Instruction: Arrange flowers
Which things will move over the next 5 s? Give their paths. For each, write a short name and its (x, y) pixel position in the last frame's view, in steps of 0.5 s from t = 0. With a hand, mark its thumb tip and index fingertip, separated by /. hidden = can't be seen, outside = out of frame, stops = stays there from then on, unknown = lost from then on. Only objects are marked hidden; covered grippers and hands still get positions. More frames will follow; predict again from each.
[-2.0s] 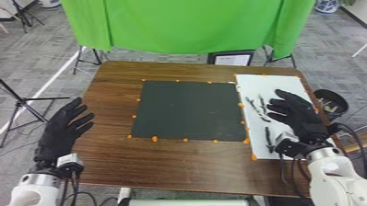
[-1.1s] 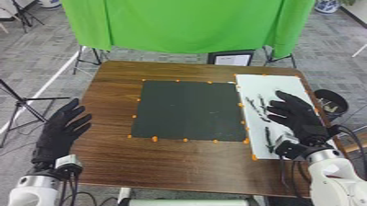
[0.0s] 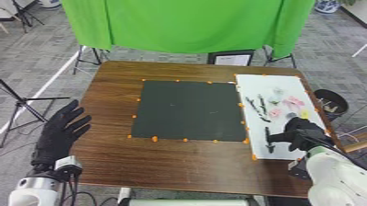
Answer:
short dark green leafy sprig: (269, 140) (269, 140) (269, 140) (269, 140) (268, 140) (268, 141) (268, 118) (227, 105) hidden hidden hidden
left hand: (69, 108)/(77, 101) (69, 109)/(78, 102) (70, 108)/(79, 102) (72, 108)/(81, 101) (73, 109)/(82, 102) (72, 110)/(81, 103) (66, 106)/(75, 100) (43, 101)/(54, 94) (46, 100)/(58, 93) (63, 94)/(75, 88) (75, 89)/(87, 84)
right hand: (269, 138)/(290, 148) (260, 143)/(282, 152) (258, 148)/(279, 157) (261, 148)/(277, 156) (266, 148)/(274, 155) (263, 148)/(272, 156) (266, 125)/(274, 130) (223, 111)/(230, 117) (182, 114)/(189, 120) (162, 125)/(168, 129) (159, 129)/(165, 133)

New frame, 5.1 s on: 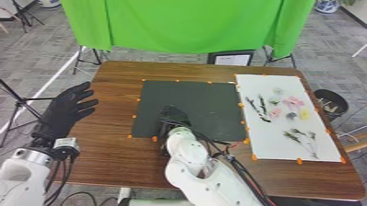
left hand: (77, 88)/(89, 83) (83, 86)/(96, 82) (74, 86)/(86, 82) (63, 100)/(73, 95) (53, 114)/(63, 108) stops
right hand: (158, 130)/(164, 134) (155, 130)/(161, 134) (148, 127)/(160, 134) (193, 111)/(211, 122) (250, 103)/(271, 114) (291, 130)/(312, 135) (304, 140)/(321, 143) (305, 138)/(318, 142) (305, 137)/(315, 142) (305, 139)/(314, 143) (304, 140)/(313, 144)

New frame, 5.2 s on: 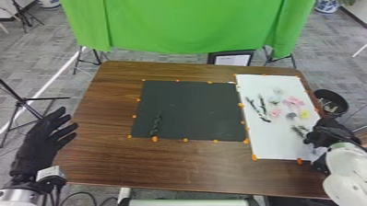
light green branching sprig: (307, 137) (258, 114) (212, 108) (185, 121) stops
dark green forked sprig: (259, 109) hidden hidden (259, 109) (259, 109) (259, 109) (259, 109) (259, 109) (257, 109) (254, 109) (244, 110)
left hand: (54, 115)/(64, 108) (56, 115)/(66, 108) (59, 115)/(69, 108) (62, 114)/(72, 107) (64, 113)/(75, 106) (66, 112)/(76, 106) (64, 114)/(74, 108) (63, 116)/(73, 109) stops
right hand: (304, 141)/(313, 145) (258, 119)/(267, 124) (212, 111)/(220, 117) (186, 124)/(193, 130) (185, 130)/(192, 135) (180, 132)/(190, 137) (187, 106)/(205, 120) (246, 104)/(259, 112) (244, 105)/(255, 112) (243, 106)/(252, 113) (234, 108)/(242, 115)

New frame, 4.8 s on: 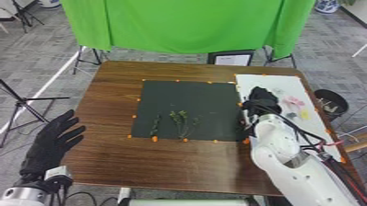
dark green forked sprig: (253, 109) (231, 112) (215, 124) (213, 125) (212, 125) (212, 125) (212, 125) (212, 125) (212, 125) (212, 125) hidden
small pink flower: hidden (264, 110) (264, 110) (264, 110) (264, 110) (264, 110) (264, 110) (264, 110) hidden hidden (151, 94)
left hand: (63, 117)/(73, 111) (64, 117)/(73, 110) (65, 116)/(75, 109) (65, 116)/(75, 109) (65, 116)/(75, 109) (65, 117)/(75, 110) (64, 118)/(74, 112) (64, 118)/(74, 112) (62, 116)/(72, 110) (54, 106)/(64, 100) (49, 100)/(60, 93)
right hand: (242, 106)/(249, 114) (222, 109)/(231, 116) (209, 124)/(217, 129) (207, 125)/(214, 131) (205, 122)/(215, 130) (212, 113)/(226, 124) (252, 104)/(265, 109) (261, 119)/(263, 105) (255, 114)/(256, 107) (206, 100)/(206, 91) (149, 99)/(147, 89)

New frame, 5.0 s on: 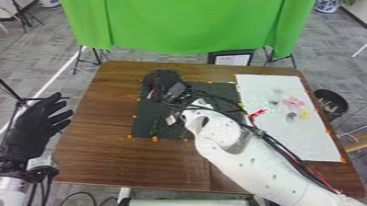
small pink flower: (151, 94) (128, 117) hidden (147, 125) stops
left hand: (49, 100)/(60, 93) (56, 94)/(68, 88) (61, 92)/(73, 86) (60, 97)/(71, 90) (59, 105)/(69, 99) (60, 113)/(69, 107) (60, 116)/(69, 109) (60, 116)/(69, 109) (60, 116)/(70, 109) stops
right hand: (149, 99)/(147, 89) (132, 121)/(127, 111) (137, 122)/(132, 109) (141, 121)/(133, 105) (140, 109)/(133, 87) (222, 92)/(227, 74) (288, 110)/(296, 114) (290, 120)/(293, 113) (288, 118)/(290, 115) (279, 107)/(281, 109) (220, 99)/(216, 92)

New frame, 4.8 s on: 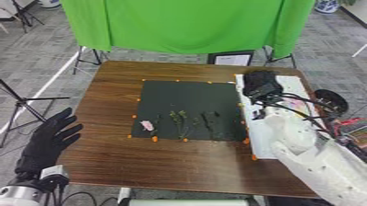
yellow flower: (301, 114) (301, 114) (301, 114) (301, 114) (301, 114) (301, 114) (301, 114) (301, 114) (301, 114) (298, 111) (293, 108)
right hand: (251, 100)/(247, 93) (174, 98)/(170, 91) (154, 104)/(151, 96) (154, 105)/(152, 97) (155, 106)/(153, 97) (156, 104)/(153, 94) (158, 98)/(153, 86) (210, 104)/(212, 99) (274, 113)/(286, 117) (287, 112)/(299, 118) (286, 109)/(296, 115)

